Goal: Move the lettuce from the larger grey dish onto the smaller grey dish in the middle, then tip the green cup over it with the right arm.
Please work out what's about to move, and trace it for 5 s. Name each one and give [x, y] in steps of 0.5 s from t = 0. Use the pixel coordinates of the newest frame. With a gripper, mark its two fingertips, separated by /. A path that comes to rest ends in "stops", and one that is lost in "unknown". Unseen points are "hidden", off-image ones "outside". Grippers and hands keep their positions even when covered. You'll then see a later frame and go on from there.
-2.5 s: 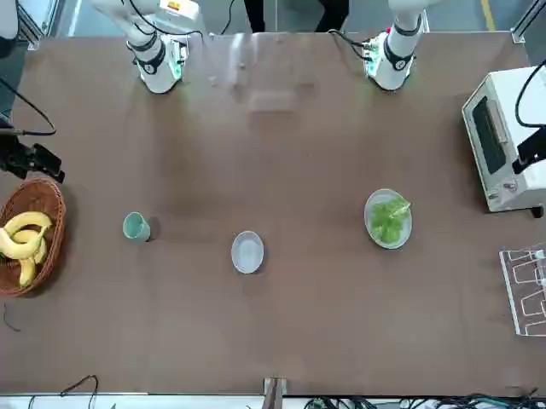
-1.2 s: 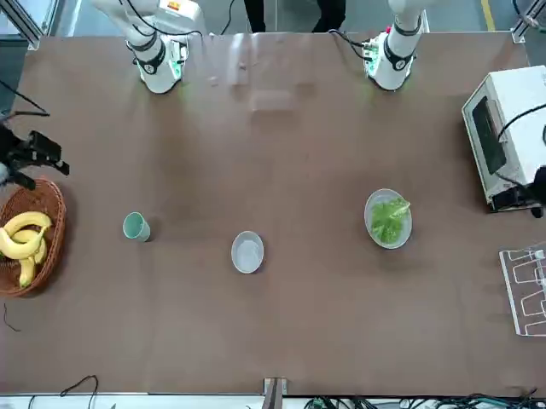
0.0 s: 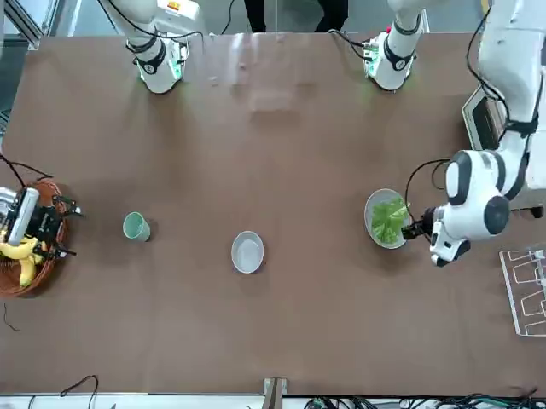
green lettuce leaf: [389, 219] [389, 219] [389, 219] [393, 220] [397, 217] [344, 227] [292, 236] [250, 247] [249, 258] stops
green cup: [136, 227] [136, 227] [136, 227] [136, 227] [136, 227] [137, 227] [137, 227] [138, 228] [140, 231] [146, 240] [150, 251]
left gripper: [83, 215]/[75, 254] [99, 218]/[91, 253] [115, 221]/[108, 253] [127, 217]/[120, 249] [133, 215]/[125, 247] [136, 215]/[129, 247] [139, 216]/[133, 246] [142, 217]/[137, 245] [147, 222]/[143, 245] [152, 230]/[147, 253] [156, 240]/[150, 263]
right gripper: [402, 229]/[406, 238] [395, 225]/[400, 234] [389, 220]/[394, 230] [394, 221]/[397, 226] [400, 216]/[403, 222] [346, 220]/[349, 226] [291, 225]/[295, 230] [248, 231]/[252, 237] [248, 244]/[254, 251] [251, 245]/[258, 254] [268, 252]/[275, 261]

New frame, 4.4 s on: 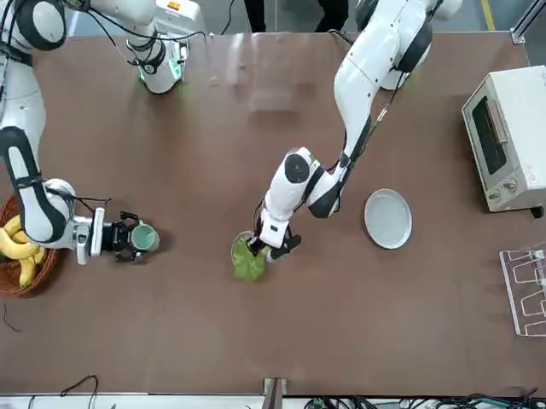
green cup: [145, 238] [149, 248] [153, 259] [170, 262] [194, 251] [212, 241] [220, 238] [225, 237] [231, 235] stops
left gripper: [151, 228]/[147, 251] [155, 238]/[150, 261] [159, 248]/[152, 271] [176, 248]/[167, 273] [201, 237]/[189, 260] [218, 226]/[205, 247] [227, 223]/[213, 242] [233, 222]/[219, 240] [239, 222]/[225, 237] [240, 223]/[226, 236] [242, 224]/[230, 235]
right gripper: [247, 244]/[255, 253] [265, 251]/[272, 259] [282, 258]/[288, 266] [342, 255]/[349, 263] [415, 228]/[420, 236] [449, 187]/[451, 195] [455, 166]/[457, 174] [456, 159]/[458, 167] [457, 152]/[459, 161] [459, 148]/[461, 157] [457, 143]/[459, 151]

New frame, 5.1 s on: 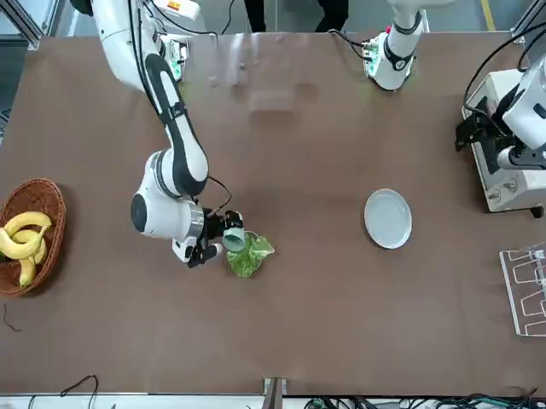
green cup: [234, 234] [236, 233] [237, 230] [239, 226] [239, 225] [239, 223] [239, 222] [233, 234] [213, 255] [182, 252] [151, 230]
left gripper: [242, 224]/[230, 234] [245, 224]/[235, 232] [246, 224]/[238, 229] [247, 223]/[241, 227] [247, 224]/[241, 225] [248, 226]/[242, 221] [248, 226]/[243, 220] [242, 228]/[232, 234] [219, 241]/[207, 258] [185, 238]/[177, 262] [154, 219]/[151, 244]
right gripper: [456, 142]/[458, 150] [472, 145]/[473, 153] [489, 144]/[491, 152] [506, 143]/[509, 151] [497, 142]/[500, 150] [489, 142]/[491, 151] [480, 149]/[483, 157] [477, 152]/[479, 160] stops

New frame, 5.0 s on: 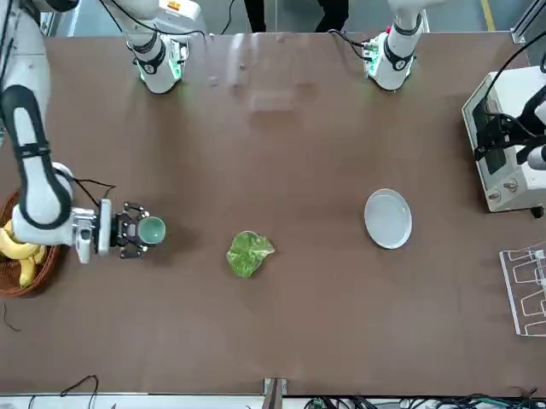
green cup: [151, 230] [126, 216] [131, 226] stops
left gripper: [154, 219]/[151, 244] [131, 207]/[128, 231] [136, 216]/[132, 239] [137, 216]/[132, 243] [131, 217]/[124, 247] [105, 221]/[97, 255] [89, 238]/[75, 272] [99, 253]/[84, 278] [95, 250]/[91, 260] [78, 232]/[76, 239] [58, 210]/[55, 218]

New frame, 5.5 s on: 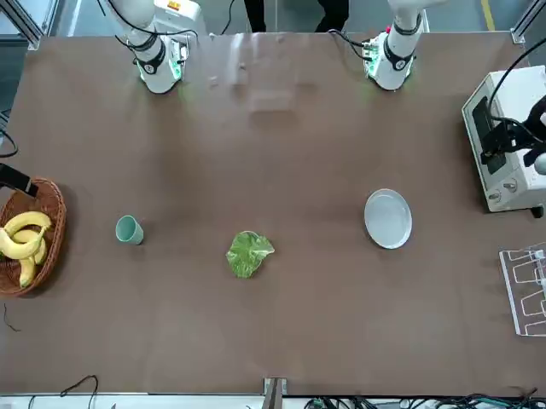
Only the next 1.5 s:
left gripper: [38, 188]/[34, 196] [42, 183]/[39, 191] [48, 176]/[44, 183] [50, 176]/[47, 182]

